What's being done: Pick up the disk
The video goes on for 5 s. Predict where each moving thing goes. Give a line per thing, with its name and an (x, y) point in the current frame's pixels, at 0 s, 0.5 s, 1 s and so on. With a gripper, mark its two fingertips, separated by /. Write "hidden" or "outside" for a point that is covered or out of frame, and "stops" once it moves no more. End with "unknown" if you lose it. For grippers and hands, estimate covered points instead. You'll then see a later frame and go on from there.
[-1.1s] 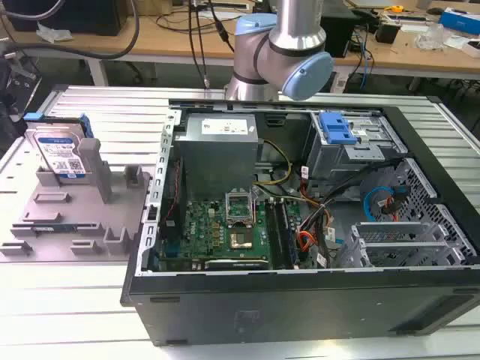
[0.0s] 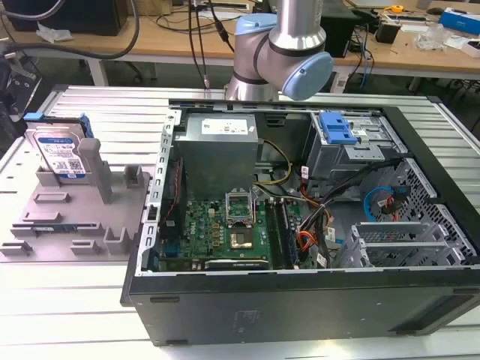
black two-finger gripper: (23, 135)/(6, 117) (23, 135)/(5, 118) (23, 135)/(3, 120) (23, 135)/(2, 121) (23, 135)/(0, 123) (27, 133)/(0, 126) (32, 131)/(0, 130) (37, 129)/(0, 133) (39, 128)/(0, 137) (40, 127)/(2, 140) (39, 127)/(6, 143)

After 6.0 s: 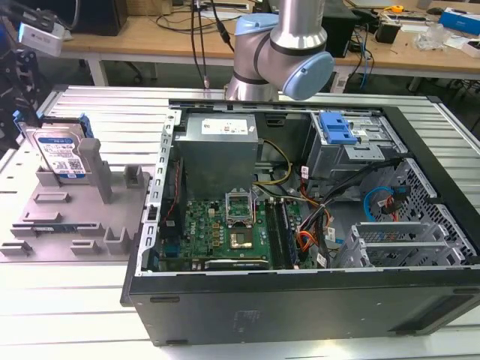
black two-finger gripper: (37, 127)/(14, 148) (37, 128)/(18, 150) (36, 129)/(21, 151) (38, 128)/(24, 150) (41, 125)/(27, 147) (47, 114)/(33, 133) (46, 106)/(34, 124) (38, 103)/(26, 120) stops

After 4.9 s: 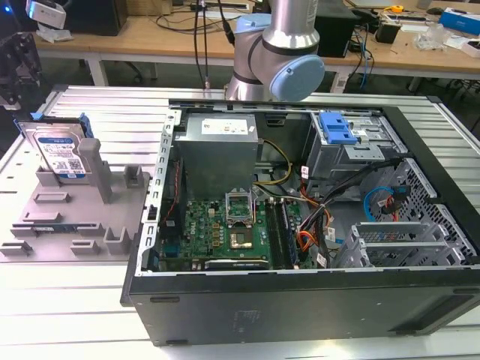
black two-finger gripper: (39, 103)/(26, 120) (40, 106)/(28, 123) (41, 108)/(29, 125) (43, 111)/(30, 128) (43, 113)/(31, 130) (45, 116)/(32, 133) (46, 119)/(34, 135) (47, 121)/(35, 137) (47, 122)/(35, 139) stops

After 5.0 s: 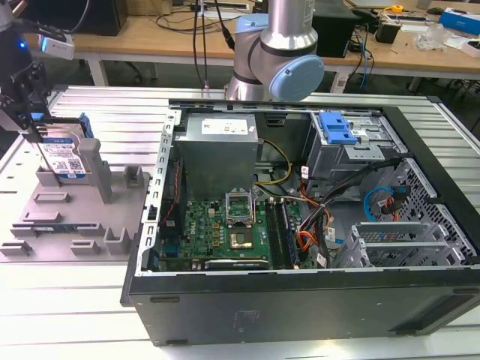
hard disk in blue caddy: (62, 149) (62, 149) (62, 149) (62, 149) (62, 149) (62, 149) (61, 147) (60, 145) (59, 143) (58, 141) (54, 133)
black two-finger gripper: (48, 126)/(37, 142) (45, 131)/(39, 142) (44, 133)/(40, 142) (44, 133)/(40, 142) (44, 133)/(40, 142) (45, 133)/(40, 141) (44, 131)/(39, 139) (43, 129)/(38, 137) (41, 126)/(36, 135) (40, 124)/(35, 133) (35, 114)/(30, 123)

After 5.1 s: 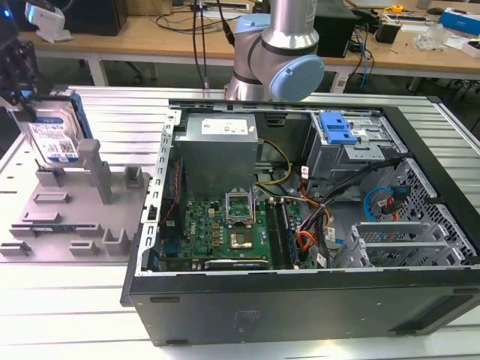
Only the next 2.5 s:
hard disk in blue caddy: (53, 130) (44, 112) (36, 94) (29, 78) (23, 64) (18, 52)
black two-finger gripper: (34, 112)/(29, 121) (22, 90)/(17, 99) (12, 70)/(7, 79) (3, 51)/(0, 60) outside outside

